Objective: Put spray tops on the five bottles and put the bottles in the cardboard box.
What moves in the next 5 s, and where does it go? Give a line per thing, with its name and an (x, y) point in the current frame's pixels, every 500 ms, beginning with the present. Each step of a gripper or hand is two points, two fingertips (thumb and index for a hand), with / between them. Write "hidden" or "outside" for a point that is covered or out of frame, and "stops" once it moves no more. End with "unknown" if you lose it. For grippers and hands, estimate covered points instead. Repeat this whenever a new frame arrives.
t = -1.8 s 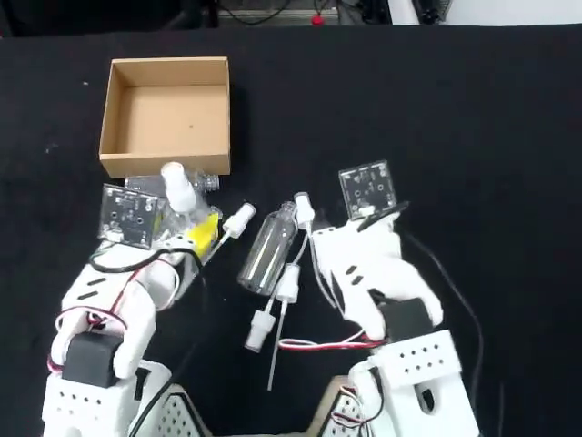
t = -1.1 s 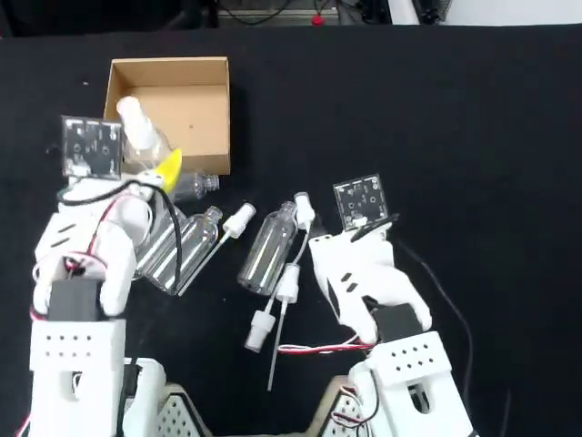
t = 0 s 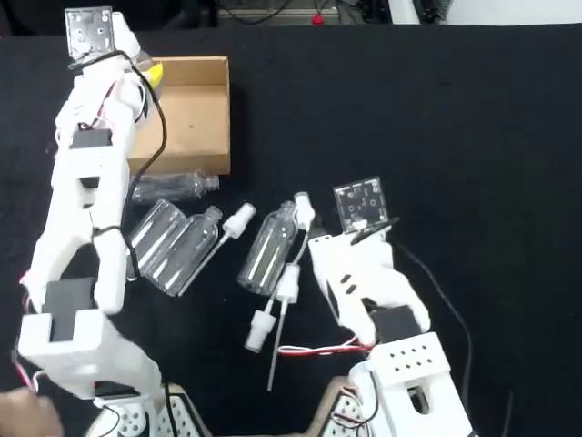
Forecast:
clear bottle with white spray top: (135, 66) (132, 65) (129, 64) (126, 64) stops
left gripper: (123, 58)/(162, 63) (119, 56)/(157, 60) (115, 55)/(152, 58) (111, 53)/(146, 56) (110, 53)/(148, 56) (110, 53)/(150, 56) (108, 53)/(150, 56) (105, 54)/(147, 59) (102, 55)/(145, 61) stops
human hand: (49, 404)/(24, 391) (47, 386)/(26, 371) (45, 368)/(29, 351) (43, 350)/(32, 331) (44, 351)/(31, 333) (45, 352)/(31, 335) (45, 354)/(29, 336) (40, 355)/(25, 338) (35, 360)/(22, 343) (31, 370)/(19, 353) (26, 381)/(15, 362)

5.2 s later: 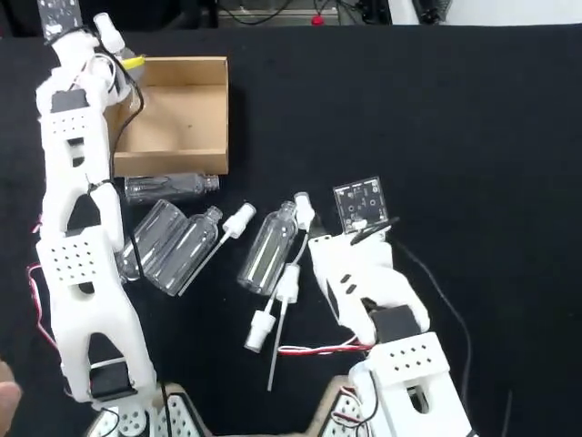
left gripper: (96, 53)/(145, 57) (88, 51)/(139, 51) (84, 56)/(138, 56) (64, 80)/(114, 79) (75, 109)/(119, 111) (103, 163)/(148, 167) (132, 217)/(178, 224) (166, 231)/(208, 245) (179, 234)/(221, 252) (182, 236)/(224, 257) (181, 229)/(224, 249)
right gripper: (314, 217)/(327, 212) (314, 217)/(327, 212) (314, 217)/(327, 212) (314, 217)/(327, 212) (314, 217)/(327, 212) (312, 221)/(326, 216) (310, 225)/(324, 220) (308, 229)/(321, 223) stops

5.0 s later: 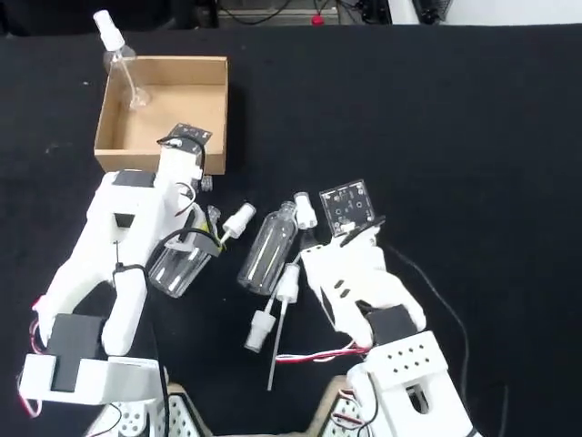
clear plastic bottle: (185, 253) (186, 253) (183, 252) (181, 249) (178, 251) (169, 260) (160, 269) (152, 273) (144, 271) stops
left gripper: (181, 229)/(224, 249) (180, 229)/(222, 248) (176, 228)/(214, 244) (173, 230)/(215, 247) (169, 232)/(209, 247) (157, 240)/(200, 252) (145, 248)/(190, 257) (136, 252)/(185, 258) (126, 250)/(175, 253) (121, 249)/(169, 251) (121, 249)/(169, 250)
right gripper: (307, 229)/(320, 224) (307, 225)/(320, 220) (307, 225)/(320, 220) (307, 225)/(320, 220) (308, 223)/(321, 219) (309, 216)/(326, 211) (310, 208)/(330, 202) (299, 204)/(326, 199) (254, 211)/(287, 210) (229, 217)/(262, 223) (226, 218)/(252, 227)

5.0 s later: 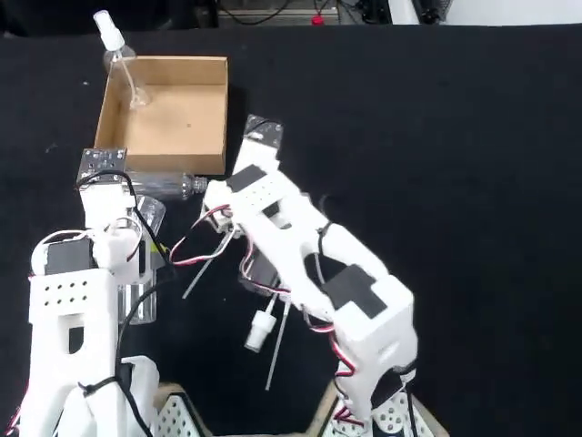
clear plastic bottle: (139, 270) (139, 270) (139, 270) (139, 270) (139, 270) (139, 270) (139, 270) (139, 270) (165, 248) (202, 228) (220, 226)
white spray top with tube: (226, 238) (234, 249) (309, 205) (343, 218) (376, 231) (409, 244) (411, 231) (406, 195) (382, 158) (376, 133) (386, 127)
left gripper: (121, 249)/(169, 250) (121, 249)/(169, 250) (121, 249)/(170, 250) (121, 249)/(170, 250) (121, 249)/(170, 250) (121, 249)/(170, 250) (121, 249)/(170, 250) (121, 249)/(170, 250) (149, 228)/(198, 235) (187, 203)/(237, 215) (202, 204)/(256, 220)
right gripper: (226, 218)/(252, 227) (228, 224)/(247, 228) (296, 185)/(314, 180) (328, 200)/(346, 195) (361, 216)/(379, 209) (394, 231)/(411, 223) (397, 214)/(415, 208) (394, 171)/(413, 168) (374, 126)/(396, 127) (366, 100)/(394, 108) (377, 96)/(408, 107)

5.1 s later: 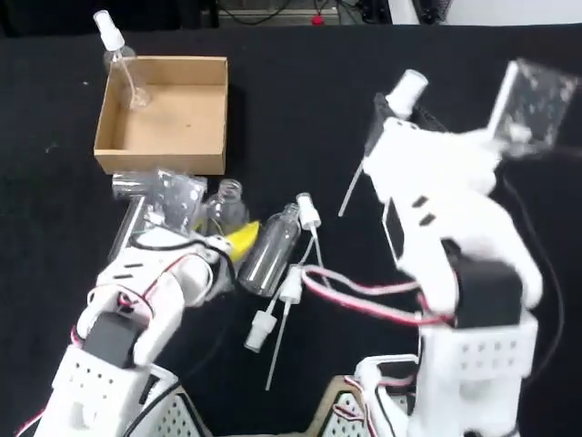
clear plastic bottle: (223, 227) (222, 247) (221, 237) (221, 232) (221, 231) stops
white spray top with tube: (389, 127) (346, 126) (318, 120) (285, 106) (253, 103) (236, 112) (233, 134) (231, 158) (227, 181) (220, 199) (220, 201)
left gripper: (204, 206)/(259, 222) (206, 227)/(258, 245) (205, 215)/(256, 230) (205, 209)/(256, 222) (206, 208)/(256, 221) (206, 208)/(256, 221) (206, 208)/(256, 221) (204, 207)/(255, 222) stops
right gripper: (380, 96)/(412, 107) (334, 102)/(369, 108) (303, 97)/(341, 101) (269, 84)/(307, 82) (237, 81)/(273, 76) (220, 90)/(255, 84) (217, 111)/(250, 105) (218, 138)/(249, 131) (214, 164)/(244, 156) (200, 184)/(230, 173) (201, 186)/(230, 174)

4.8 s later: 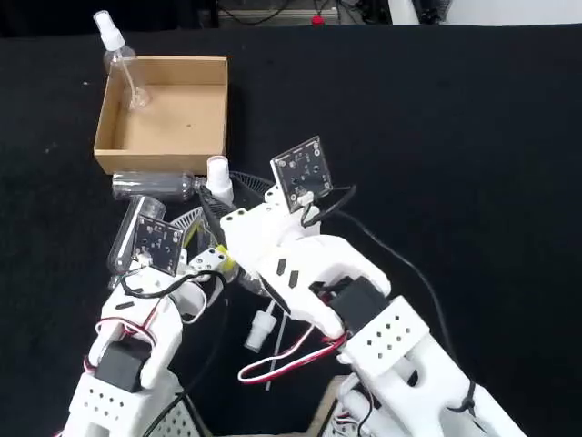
clear plastic bottle: (216, 230) (216, 230) (218, 232) (219, 234) (217, 232) (216, 230) (216, 230) (180, 204) (168, 178) (155, 152) (143, 126)
white spray top with tube: (220, 200) (220, 201) (221, 205) (223, 208) (220, 204) (217, 203) (217, 201) (174, 173) (160, 147) (147, 120) (134, 94)
left gripper: (202, 208)/(251, 223) (202, 208)/(251, 223) (204, 210)/(252, 226) (205, 213)/(253, 228) (202, 213)/(252, 226) (200, 212)/(250, 224) (200, 210)/(251, 222) (155, 181)/(211, 181) (142, 156)/(197, 154) (130, 131)/(184, 127) (118, 106)/(170, 99)
right gripper: (201, 185)/(231, 174) (200, 188)/(229, 173) (203, 191)/(233, 176) (205, 194)/(237, 180) (212, 199)/(246, 180) (221, 199)/(256, 176) (277, 166)/(318, 150) (287, 206)/(307, 197) (284, 209)/(304, 200) (280, 213)/(300, 203) (276, 217)/(296, 206)

